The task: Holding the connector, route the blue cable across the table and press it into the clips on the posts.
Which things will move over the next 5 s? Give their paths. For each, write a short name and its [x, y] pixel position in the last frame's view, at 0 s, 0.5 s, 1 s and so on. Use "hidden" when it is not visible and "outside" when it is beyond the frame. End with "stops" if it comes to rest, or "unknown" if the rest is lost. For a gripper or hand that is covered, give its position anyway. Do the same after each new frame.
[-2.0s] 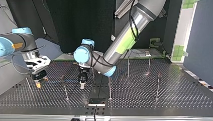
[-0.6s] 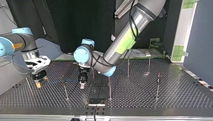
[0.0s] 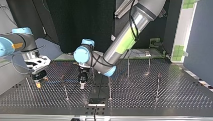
blue cable: [95, 72] [95, 72] [95, 72] [95, 72] [95, 72] [96, 72] [98, 72] [101, 72] [104, 72] [104, 70] [103, 68]
robot's left gripper: [82, 86] [82, 86] [82, 86] [82, 86] [82, 86] [82, 85] [86, 84] [88, 80] [90, 86] [94, 82] [84, 70]
robot's right gripper: [43, 83] [43, 83] [43, 83] [43, 83] [44, 82] [44, 82] [53, 78] [72, 73] [69, 76] stops

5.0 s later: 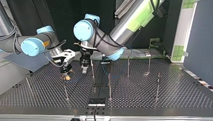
robot's left gripper: [84, 70] [86, 66] [84, 53] [86, 41] [95, 41] [105, 44] [114, 43] [118, 37] [119, 35] stops

